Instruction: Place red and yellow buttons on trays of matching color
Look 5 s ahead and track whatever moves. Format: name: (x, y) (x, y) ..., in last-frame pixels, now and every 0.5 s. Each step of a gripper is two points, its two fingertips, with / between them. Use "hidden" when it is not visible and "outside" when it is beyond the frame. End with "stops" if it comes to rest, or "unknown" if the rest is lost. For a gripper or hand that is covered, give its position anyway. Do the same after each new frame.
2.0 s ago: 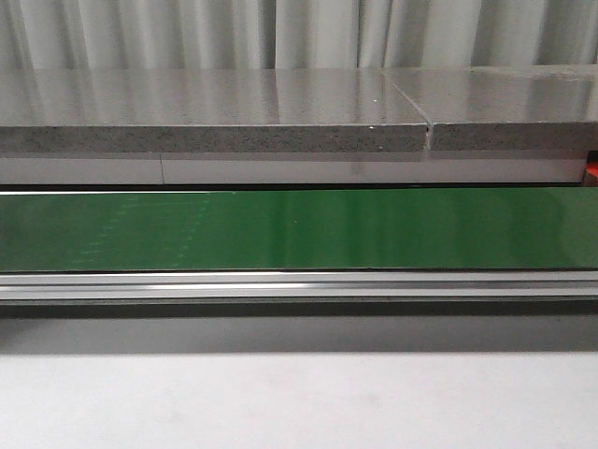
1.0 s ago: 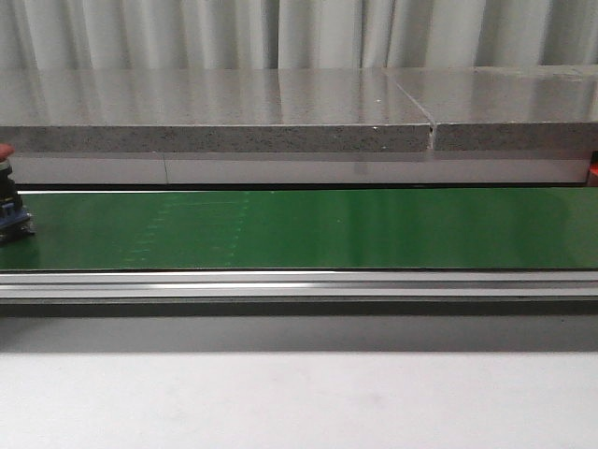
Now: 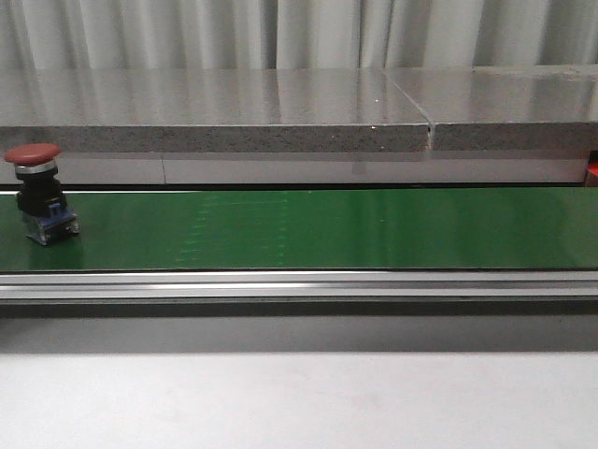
red push button: (43, 194) (67, 194) (91, 194) (117, 194) (145, 193) (167, 193) (191, 193) (216, 192) (240, 192) (262, 189) (292, 109)
yellow push button: hidden hidden hidden hidden hidden (2, 213) (8, 198) (24, 194) (46, 193) (69, 193) (93, 193)
robot's right gripper: outside outside outside outside outside outside outside (227, 89)/(280, 81) (242, 141)/(287, 138) (241, 175)/(272, 171) (269, 92)/(301, 94)

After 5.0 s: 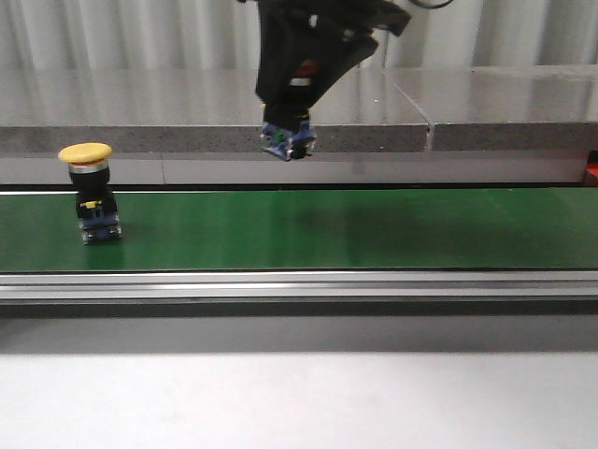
red push button: (292, 109) (486, 58) hidden hidden hidden hidden hidden hidden hidden hidden hidden
yellow push button: (93, 193) (118, 193) (141, 192) (164, 192) (190, 192) (215, 192) (240, 191) (264, 191) (291, 191) (317, 191) (342, 191)
robot's right gripper: (269, 92)/(301, 94) (467, 40)/(498, 46) outside outside outside outside outside outside outside outside outside

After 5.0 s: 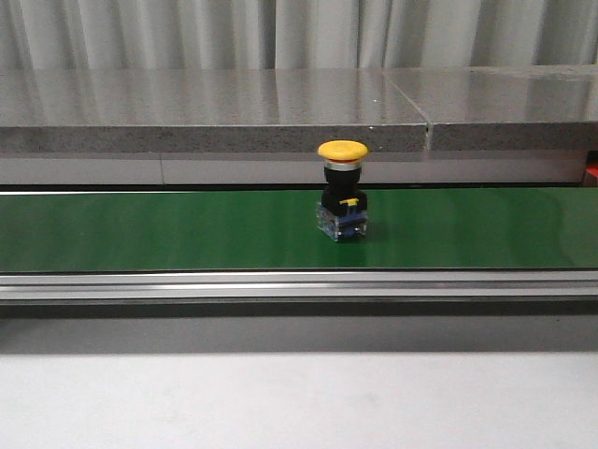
yellow push button: (342, 191) (366, 190) (390, 190) (413, 189) (425, 155) (538, 86) hidden hidden hidden hidden hidden
robot's right gripper: outside (517, 43)/(573, 46) (422, 146)/(473, 139) (387, 167)/(434, 160) (391, 137)/(422, 134) (500, 46)/(538, 49) outside outside stops

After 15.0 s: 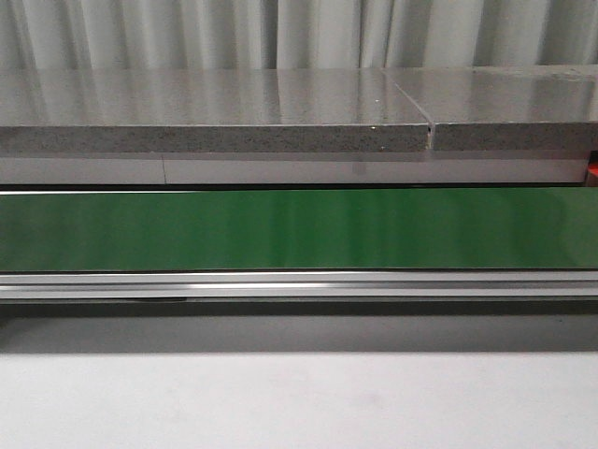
red push button: hidden hidden (5, 204) (15, 197) (27, 191) (47, 191) (69, 190) (94, 190) (119, 190) (144, 189) (169, 189)

